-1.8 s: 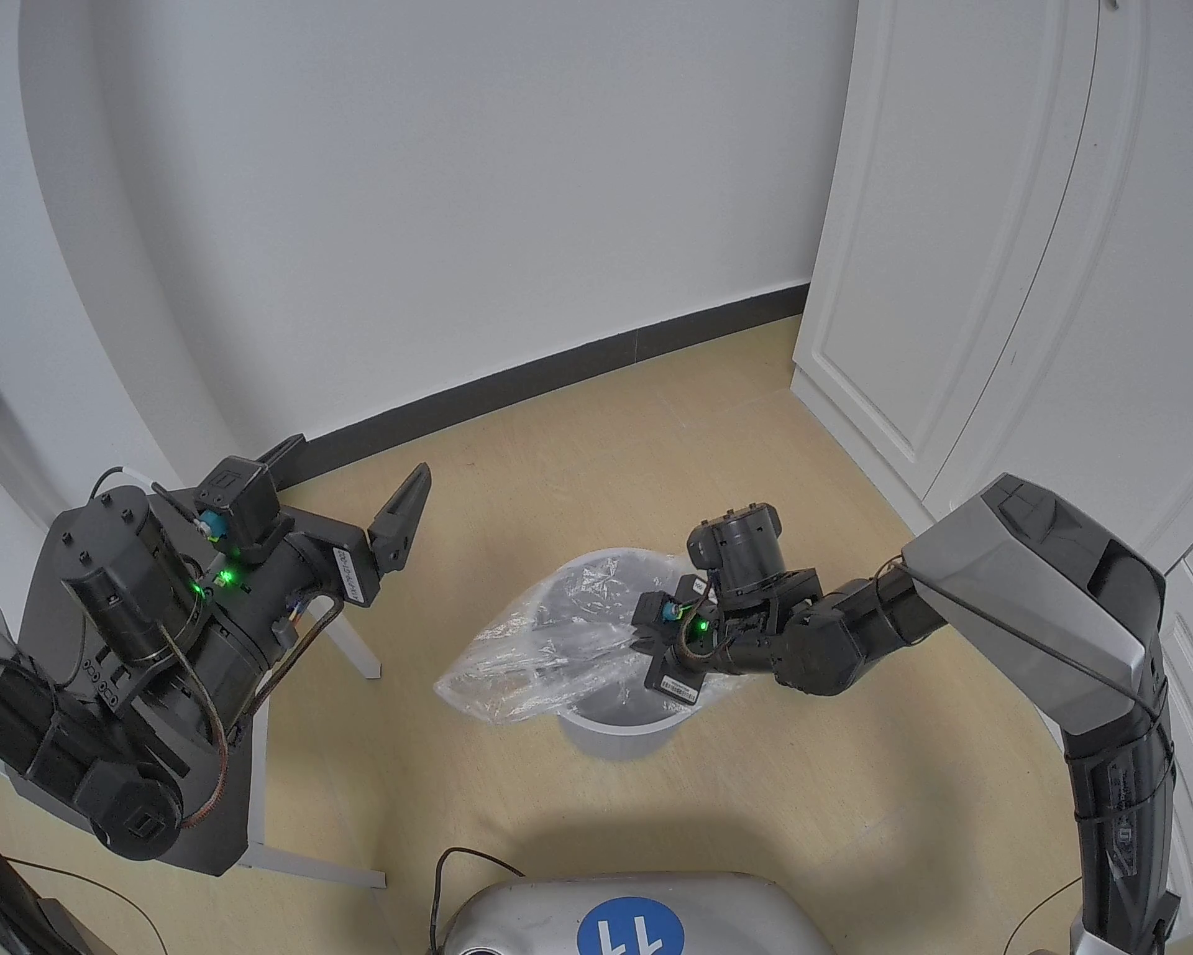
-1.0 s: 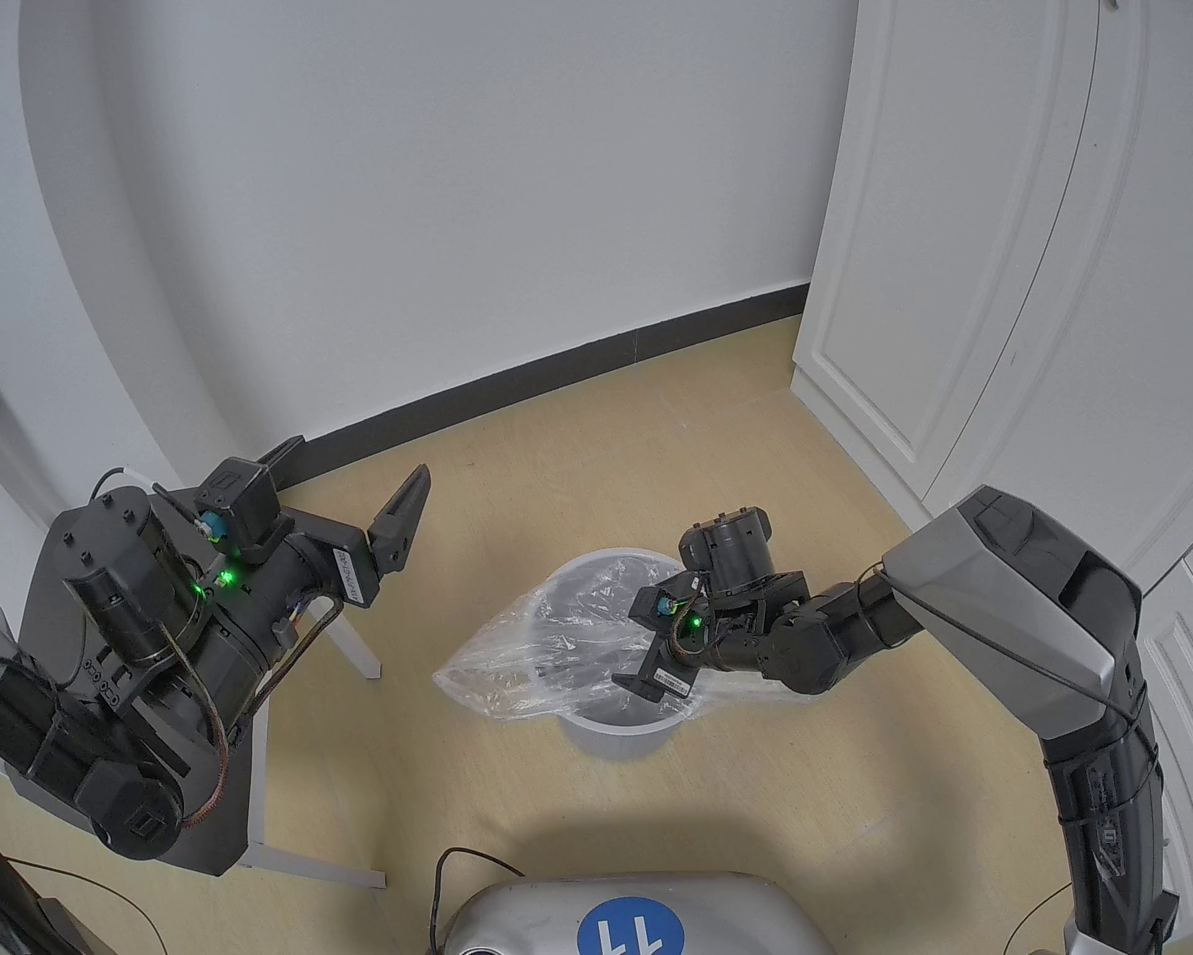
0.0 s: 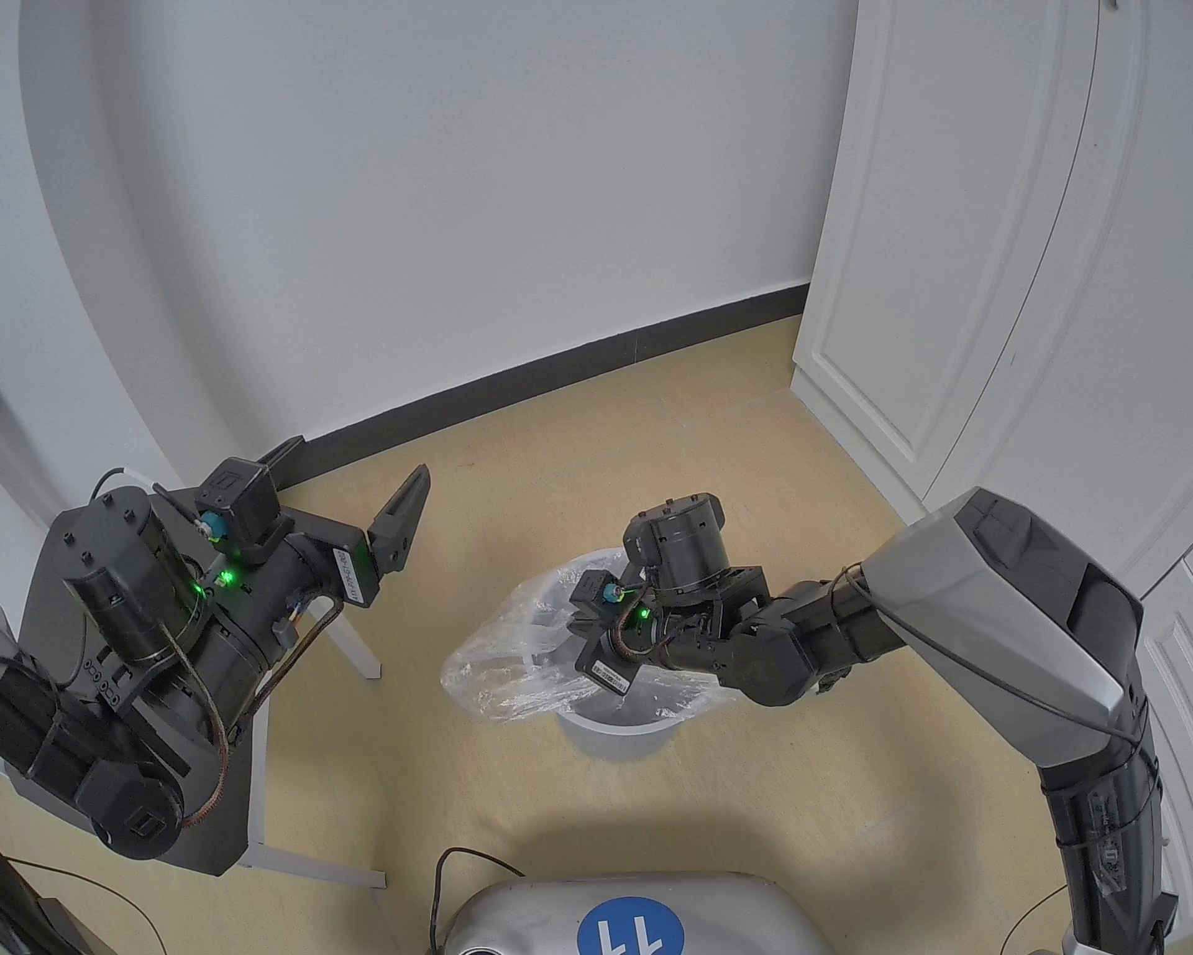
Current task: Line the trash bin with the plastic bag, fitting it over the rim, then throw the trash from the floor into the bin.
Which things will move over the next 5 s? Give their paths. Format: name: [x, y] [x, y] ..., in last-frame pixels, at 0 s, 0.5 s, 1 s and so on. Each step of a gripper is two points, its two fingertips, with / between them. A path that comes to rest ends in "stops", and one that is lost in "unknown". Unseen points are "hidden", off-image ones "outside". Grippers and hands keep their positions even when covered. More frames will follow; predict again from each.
clear plastic bag: [596, 643] [598, 647] [600, 636] [596, 649] [599, 652] [601, 652] [610, 636] [625, 621] [637, 613] [645, 604] [640, 601]
robot's left gripper: [301, 445]/[419, 472] [301, 447]/[419, 474] [304, 450]/[422, 478] [308, 455]/[425, 484] [309, 457]/[426, 486] [315, 462]/[431, 491] stops
robot's right gripper: [574, 624]/[576, 620] [576, 627]/[579, 623] [599, 564]/[602, 561] [605, 615]/[608, 612] [610, 665]/[612, 662] [614, 663]/[616, 660] [613, 574]/[617, 573] [635, 517]/[638, 516] [662, 520]/[665, 518] [664, 486]/[676, 480] [649, 468]/[716, 436]

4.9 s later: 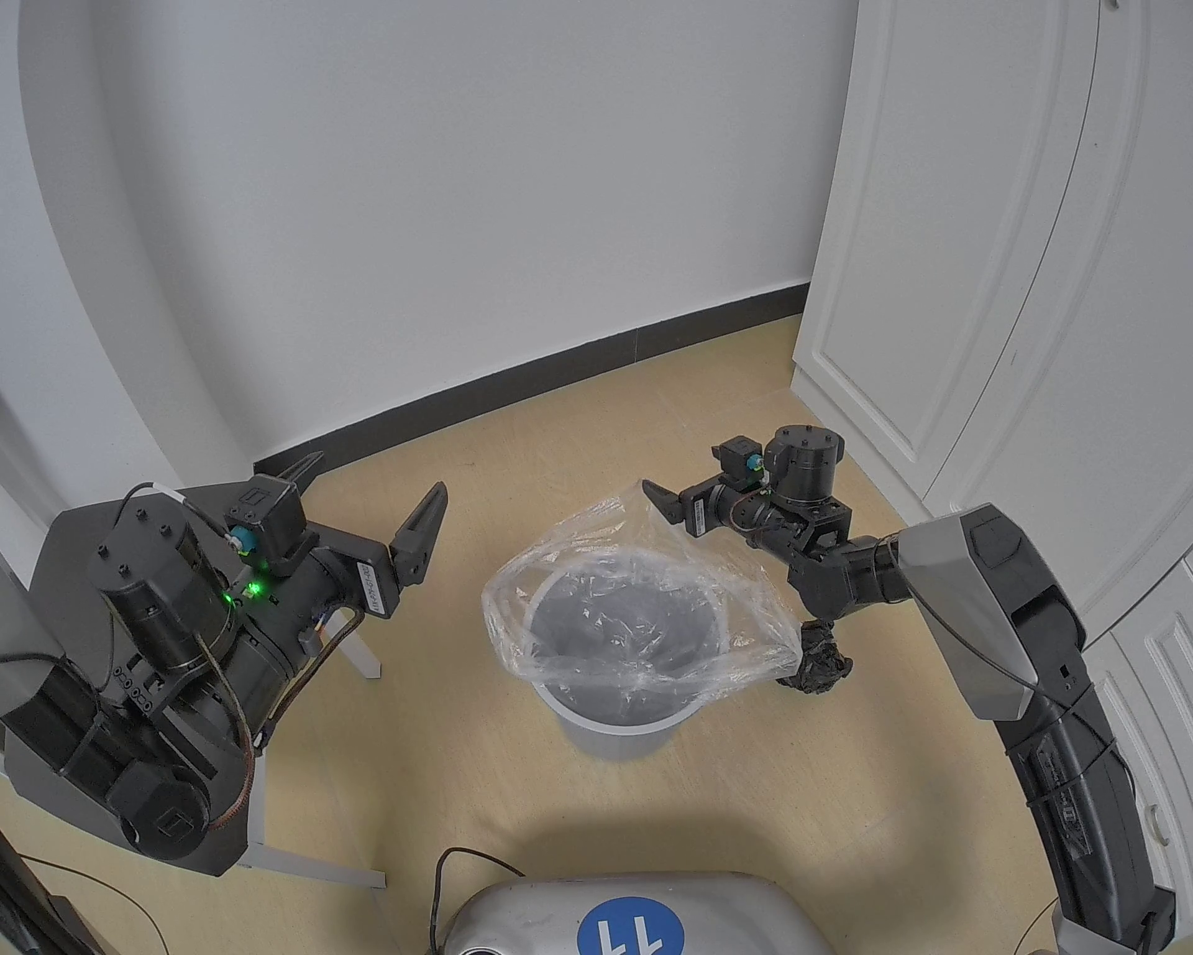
clear plastic bag: [639, 603] [636, 606] [628, 617] [628, 617] [628, 617] [628, 617] [628, 617] [628, 614] [624, 615] [620, 622] [626, 634]
robot's right gripper: [647, 483]/[712, 451] [658, 520]/[727, 502] [657, 553]/[740, 533] [604, 660]/[678, 599] [596, 705]/[660, 646] [626, 689]/[688, 638] [618, 688]/[679, 639] [619, 687]/[664, 650] [635, 664]/[638, 662] [608, 697]/[611, 694] [605, 732]/[608, 729]

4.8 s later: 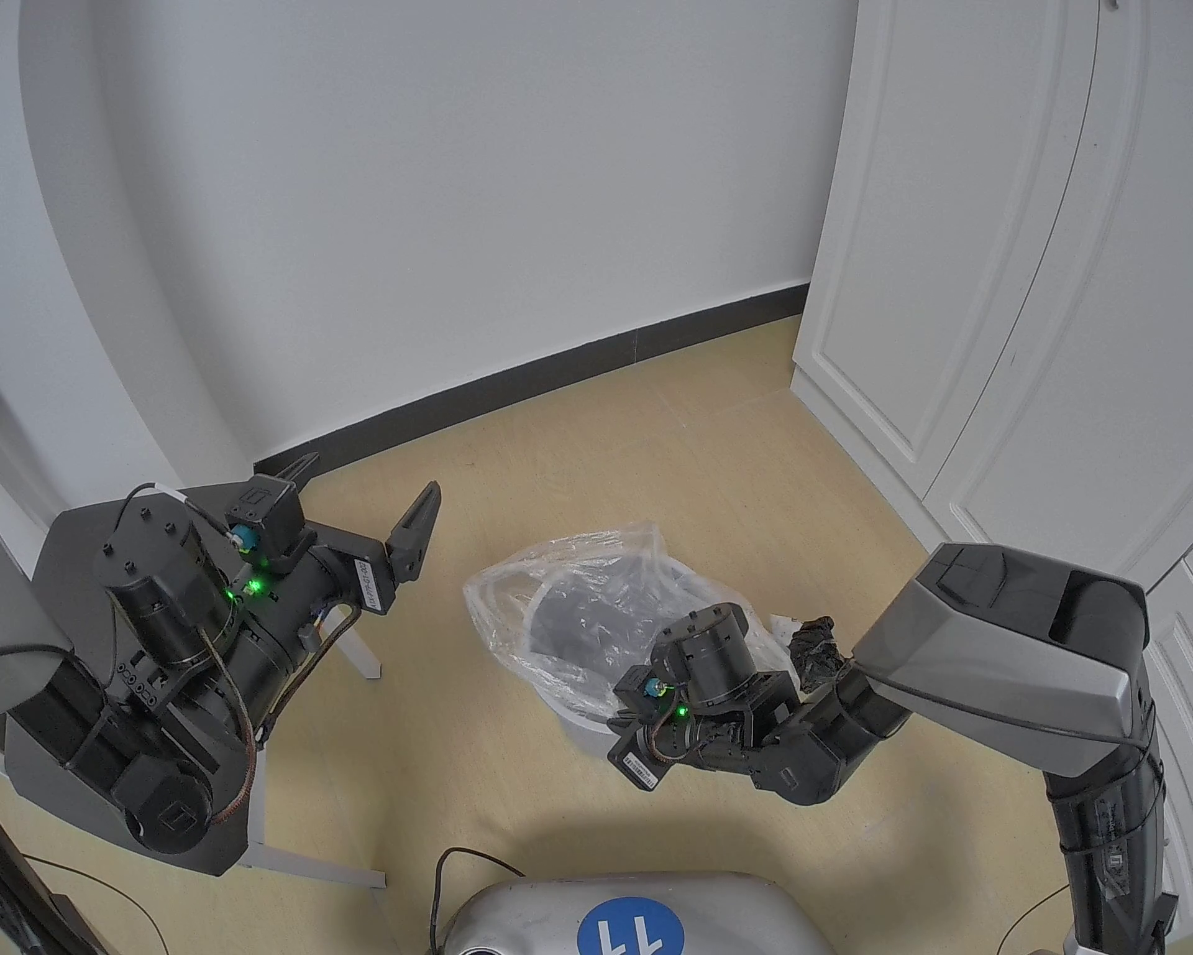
robot's left gripper: [316, 462]/[430, 488] [317, 462]/[432, 488] [317, 459]/[431, 485] [324, 454]/[441, 483] [343, 454]/[465, 500] [353, 507]/[481, 573] [346, 500]/[486, 576] [350, 484]/[492, 556] [391, 527]/[524, 585] [483, 468]/[601, 495] [483, 498]/[576, 527]
robot's right gripper: [613, 722]/[616, 718] [609, 762]/[612, 758] [578, 795]/[626, 728] [585, 789]/[648, 706] [636, 691]/[734, 627] [674, 650]/[784, 588] [679, 668]/[795, 591] [740, 576]/[859, 513] [774, 467]/[891, 437] [734, 503]/[834, 497] [679, 581]/[768, 553]

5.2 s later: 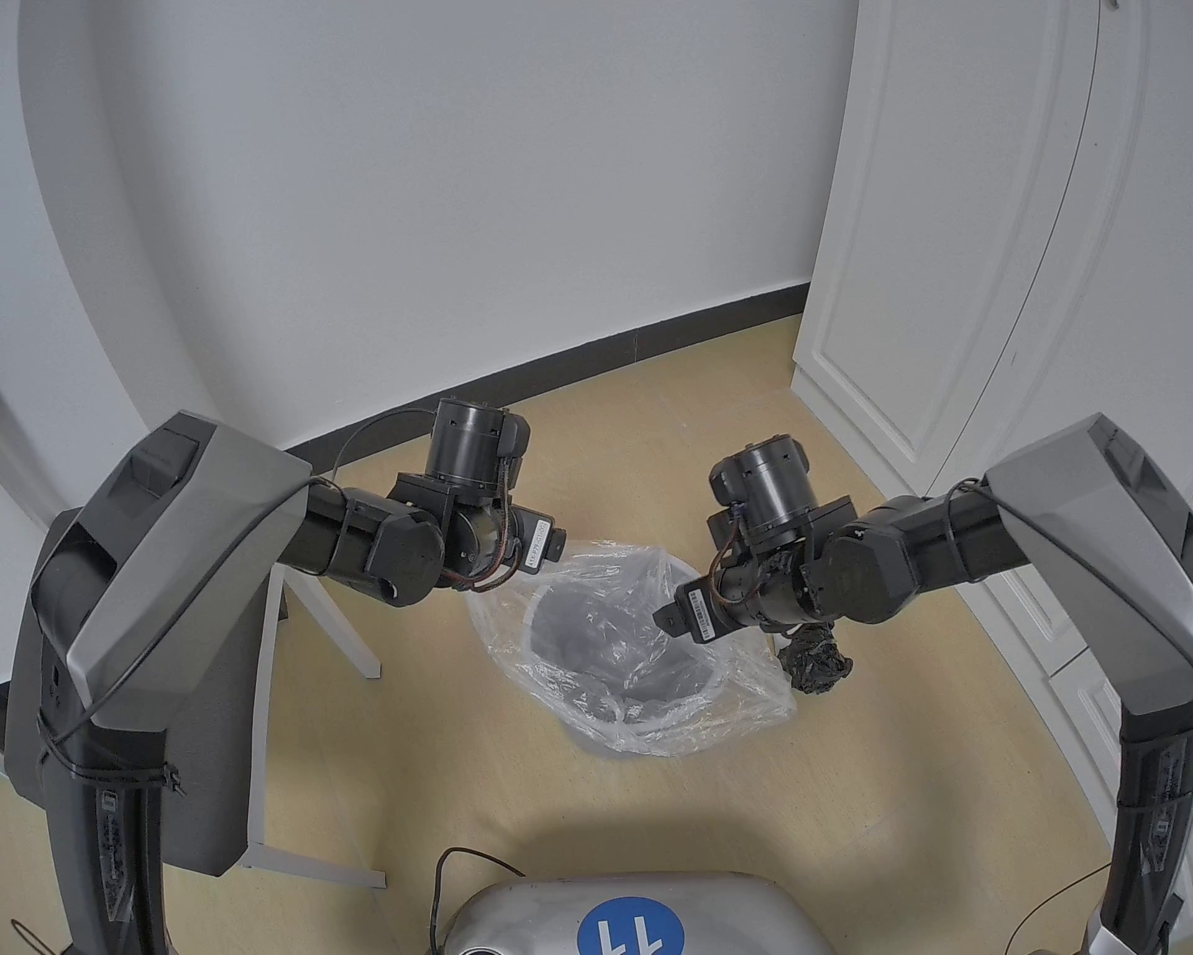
clear plastic bag: [628, 647] [628, 647] [638, 634] [641, 618] [639, 609] [638, 607] [637, 615] [632, 620] [629, 626] [628, 634] [627, 642]
robot's left gripper: [467, 505]/[554, 533] [453, 528]/[535, 557] [467, 568]/[548, 608] [484, 550]/[564, 579] [473, 538]/[551, 554] [474, 529]/[551, 537] [468, 543]/[543, 551] [447, 564]/[520, 573] [436, 583]/[512, 593] [422, 607]/[502, 620] [427, 642]/[508, 660]
robot's right gripper: [663, 614]/[749, 578] [672, 637]/[750, 594] [697, 585]/[774, 551] [714, 546]/[791, 517] [720, 540]/[796, 517] [736, 536]/[809, 520] [739, 563]/[810, 548] [737, 586]/[807, 569] [731, 588]/[804, 569] [736, 612]/[813, 588] [745, 662]/[823, 631]

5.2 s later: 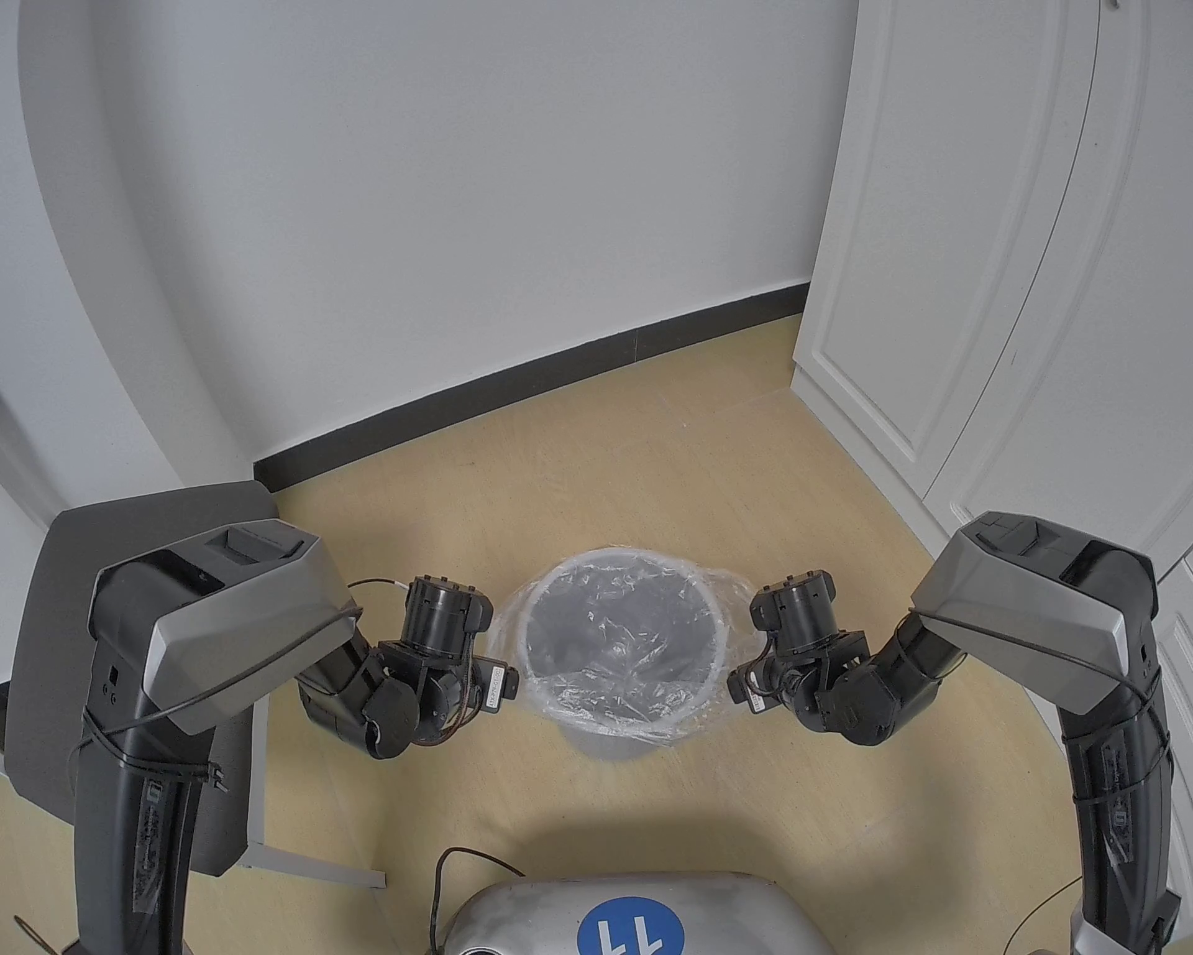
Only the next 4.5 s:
robot's left gripper: [426, 651]/[508, 670] [423, 681]/[503, 704] [415, 700]/[492, 731] [426, 664]/[501, 693] [422, 652]/[496, 680] [408, 669]/[484, 698] [399, 660]/[480, 689] [404, 660]/[486, 689] stops
robot's right gripper: [739, 672]/[818, 638] [740, 696]/[817, 661] [749, 717]/[823, 679] [767, 691]/[838, 652] [776, 667]/[844, 629] [783, 683]/[853, 639] [799, 631]/[874, 592] [775, 556]/[847, 534] [729, 617]/[795, 597] [720, 646]/[786, 624]

